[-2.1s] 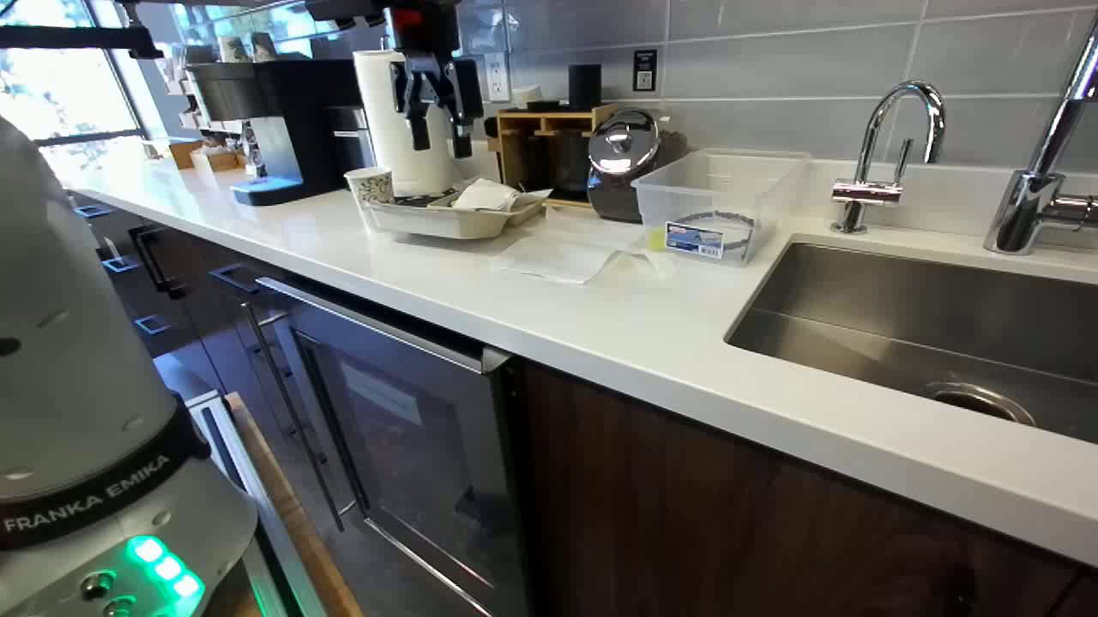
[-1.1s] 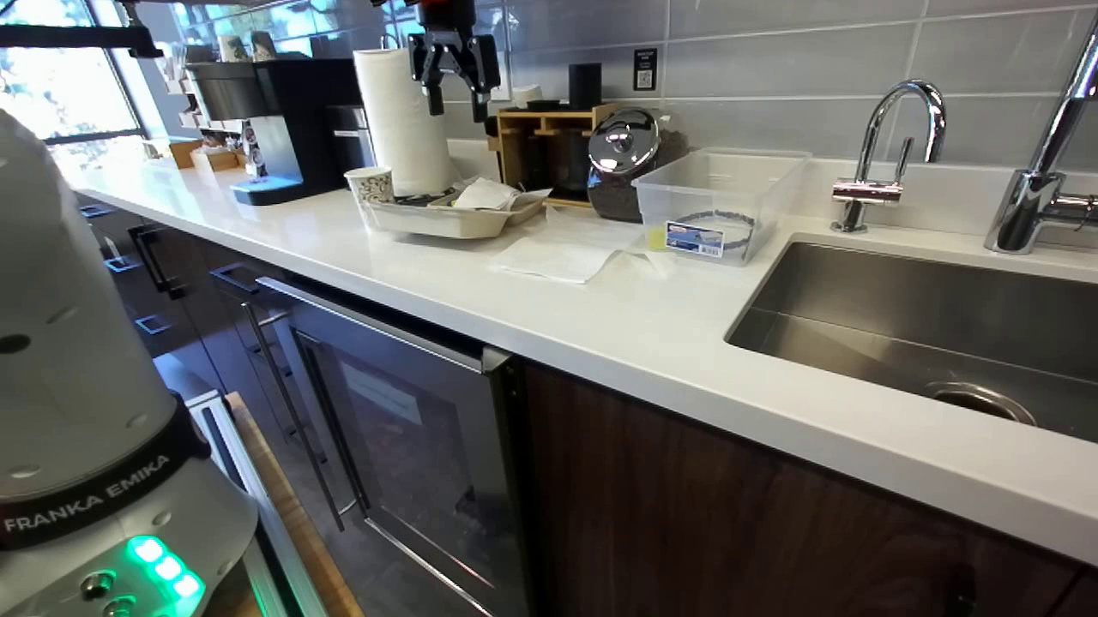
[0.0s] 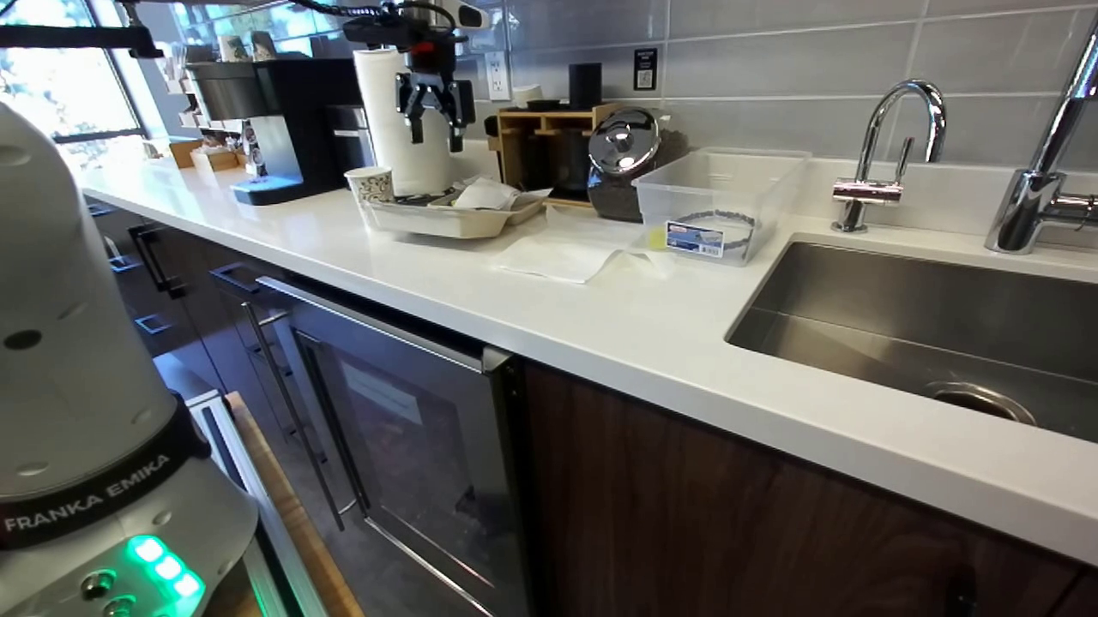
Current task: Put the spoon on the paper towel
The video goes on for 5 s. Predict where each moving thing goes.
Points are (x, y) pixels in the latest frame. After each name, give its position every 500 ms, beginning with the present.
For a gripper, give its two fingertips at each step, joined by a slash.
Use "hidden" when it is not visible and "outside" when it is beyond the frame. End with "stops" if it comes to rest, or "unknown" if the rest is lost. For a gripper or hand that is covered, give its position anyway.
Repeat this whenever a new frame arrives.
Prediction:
gripper: (457, 152)/(420, 144) (456, 176)/(420, 167) (465, 193)/(431, 187) (477, 196)/(444, 191) (475, 212)/(449, 207) (476, 219)/(459, 217) (471, 220)/(465, 219) (472, 215)/(466, 215) (466, 211)/(460, 210) (454, 202)/(446, 202) (436, 201)/(428, 200)

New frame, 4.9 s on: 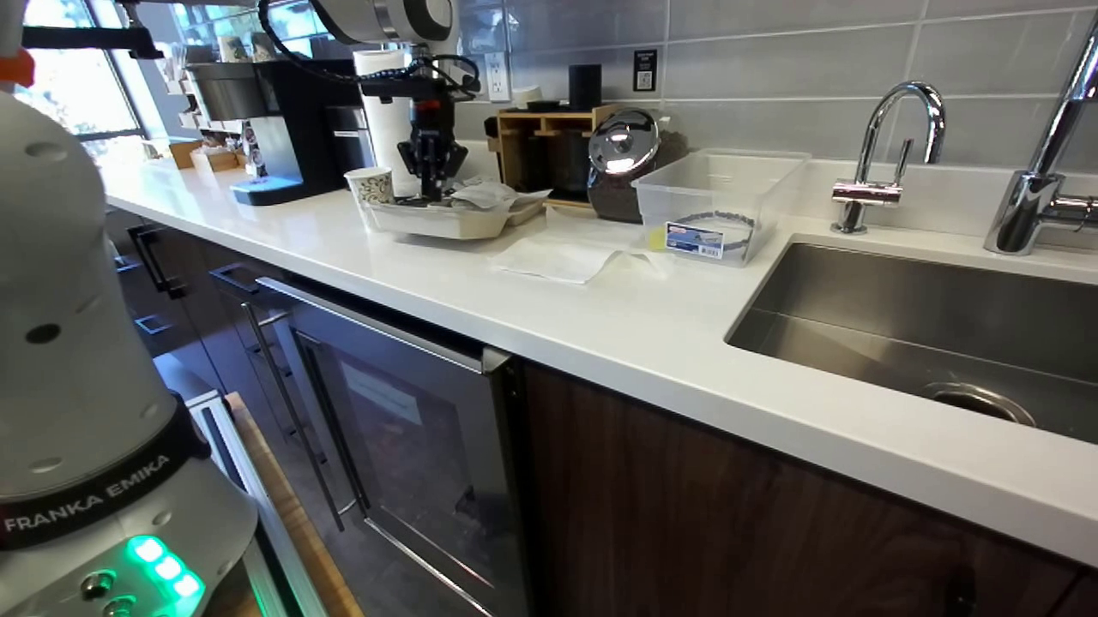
black spoon: (441, 199) (431, 196) (431, 195) (439, 199) (451, 201) (492, 213) (533, 226) (561, 235) (575, 238) stops
gripper: (438, 200)/(431, 200) (421, 198)/(413, 196) (417, 189)/(409, 187) (429, 197)/(423, 196) (430, 197)/(424, 196) (473, 199)/(467, 199) (517, 229)/(511, 229) (553, 246)/(546, 247) (570, 249)/(562, 250) (571, 257)/(562, 258) (565, 242)/(531, 241)

